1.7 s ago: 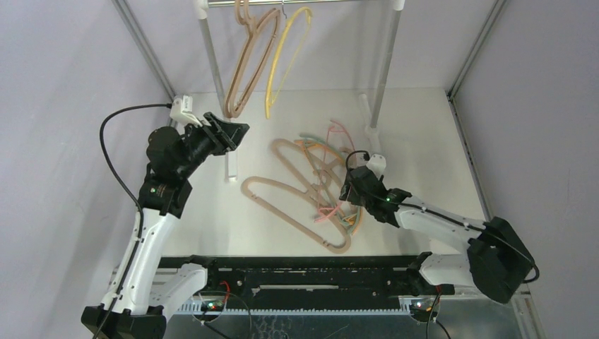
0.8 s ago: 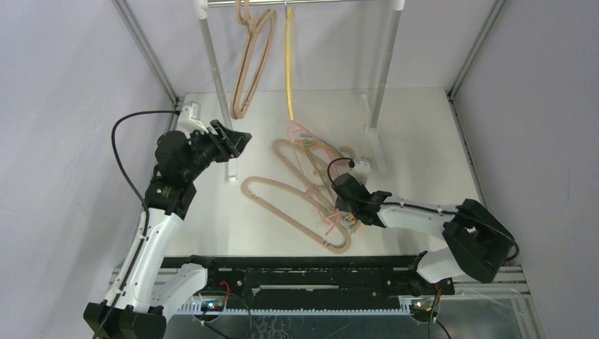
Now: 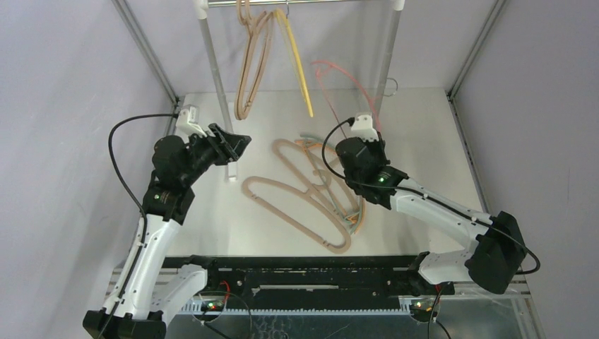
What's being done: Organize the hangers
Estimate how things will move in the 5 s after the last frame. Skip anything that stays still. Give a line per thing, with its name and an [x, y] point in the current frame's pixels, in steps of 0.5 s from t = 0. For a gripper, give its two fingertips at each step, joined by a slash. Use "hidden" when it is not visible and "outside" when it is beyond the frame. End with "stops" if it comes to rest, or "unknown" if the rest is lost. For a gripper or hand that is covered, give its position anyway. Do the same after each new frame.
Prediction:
pink hanger: [354, 109] [356, 62] [358, 38] [362, 49] [366, 52] stops
robot's left gripper: [237, 139]/[249, 137] [238, 141]/[250, 139] [239, 141]/[251, 139] [239, 142]/[251, 140] [240, 142]/[252, 140] [240, 143]/[253, 140] [242, 151]/[254, 148] [244, 152]/[257, 150] stops
robot's right gripper: [383, 141]/[383, 141] [385, 85]/[385, 85] [378, 60]/[378, 60] [364, 70]/[387, 67] [367, 92]/[401, 91] [366, 155]/[397, 152] [357, 210]/[374, 208] [360, 200]/[365, 200] [356, 199]/[362, 199] [360, 195]/[360, 195] [361, 197]/[361, 197]

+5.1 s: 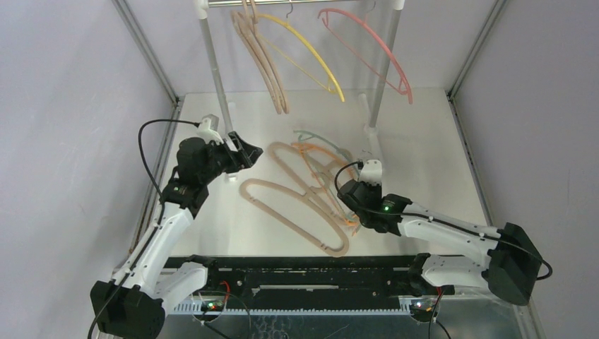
green hanger: [334, 172] [311, 197] [308, 198] [308, 196] [316, 182] [330, 172] [337, 165] [346, 139] [351, 131] [352, 137] [357, 145]
yellow hanger: [300, 55] [300, 55] [300, 55] [300, 55] [300, 55] [299, 56] [299, 56] [295, 56] [291, 58] [287, 59] [285, 59]
robot's right gripper: [365, 196]/[365, 196] [349, 211]/[349, 211] [335, 220]/[349, 216] [342, 219]/[345, 218] [350, 214]/[350, 214] [369, 188]/[369, 188] [378, 182]/[378, 182] [396, 164]/[396, 164] [403, 158]/[403, 158] [394, 171]/[394, 171] [401, 175]/[401, 175]

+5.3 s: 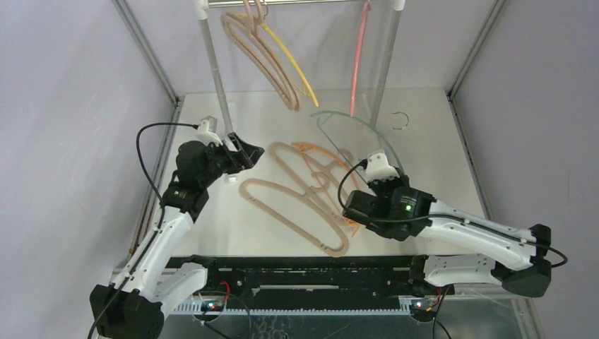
green hanger: [364, 153] [348, 161] [336, 162] [330, 162] [332, 164] [329, 170] [321, 161] [316, 161] [314, 167] [314, 166] [332, 145]
robot's left gripper: [245, 154]/[262, 149] [286, 169]/[300, 169] [304, 161]/[315, 159] [310, 162]/[319, 161] [312, 164]/[321, 163] [310, 175]/[320, 173] [317, 170]/[321, 168] [319, 169]/[319, 169] [315, 170]/[315, 170] [315, 171]/[315, 171] [309, 178]/[317, 177]
robot's right gripper: [407, 175]/[407, 175] [395, 181]/[395, 181] [374, 185]/[374, 185] [371, 183]/[371, 183] [373, 184]/[373, 184] [374, 183]/[374, 183] [366, 187]/[366, 187] [357, 193]/[377, 186] [350, 225]/[371, 213] [339, 226]/[345, 221] [354, 210]/[356, 209]

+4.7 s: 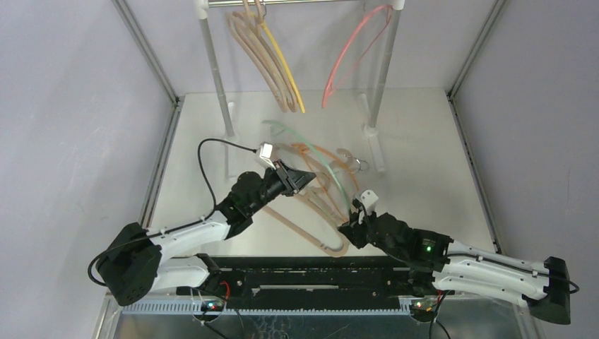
pink hanger: [356, 51] [358, 52] [361, 53] [363, 54] [369, 56] [370, 55] [370, 54] stops
green hanger: [314, 165] [335, 144] [337, 150] [336, 154] [340, 149] [336, 126] [325, 100] [327, 64] [323, 43] [320, 36] [325, 31]
robot's left gripper: [313, 174]/[314, 174] [303, 188]/[312, 187] [300, 191]/[310, 190] stops
robot's right gripper: [341, 225]/[342, 224] [360, 205]/[363, 204] [360, 218]/[362, 217] [363, 222]/[365, 221] [364, 222]/[366, 220] [367, 190]/[370, 188] [348, 166]/[351, 165] [350, 128]/[353, 127] [336, 107]/[338, 106] [336, 94]/[338, 93] [339, 80]/[342, 79]

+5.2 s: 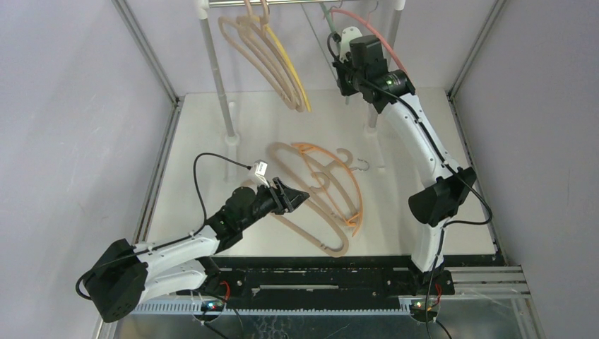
green hanger: [328, 29] [335, 33] [346, 45] [350, 53] [349, 53] [348, 57] [343, 52] [345, 56] stops
robot's right gripper: [342, 82]/[345, 81] [349, 86]/[352, 85] [349, 105]/[373, 97] [361, 122]/[394, 113] [374, 138]/[385, 134] [386, 74]/[386, 74] [369, 51]/[369, 51] [379, 32]/[379, 32] [373, 31]/[373, 31] [379, 21]/[379, 21] [379, 14]/[379, 14]

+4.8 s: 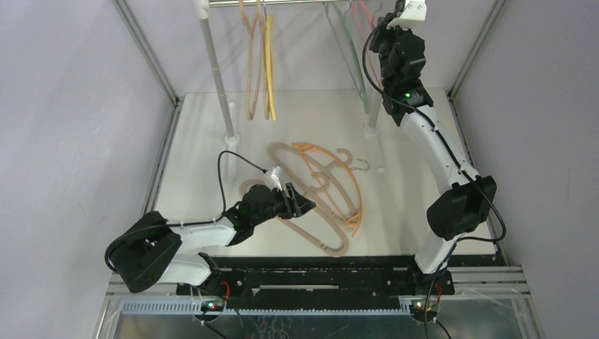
pink hanger: [371, 51] [359, 52] [317, 55] [283, 58] [293, 65] [296, 55] [296, 55] [299, 55] [294, 56] [301, 53] [296, 55]
green hanger: [349, 53] [343, 57] [309, 56] [277, 58] [287, 58] [280, 58] [280, 59] [287, 58] stops
orange hanger: [333, 183] [333, 183] [333, 183] [333, 183] [333, 183] [333, 183] [333, 183] [333, 183] [333, 183] [338, 179] [341, 142]
robot's right gripper: [383, 18]/[383, 18] [367, 14]/[367, 14] [324, 17]/[324, 17] [296, 19]/[296, 19] [300, 31]/[311, 28] [327, 72]/[351, 68] [359, 168]/[376, 167] [358, 207]/[376, 208] [356, 208]/[367, 209] [367, 207]/[367, 207] [376, 169]/[376, 169]

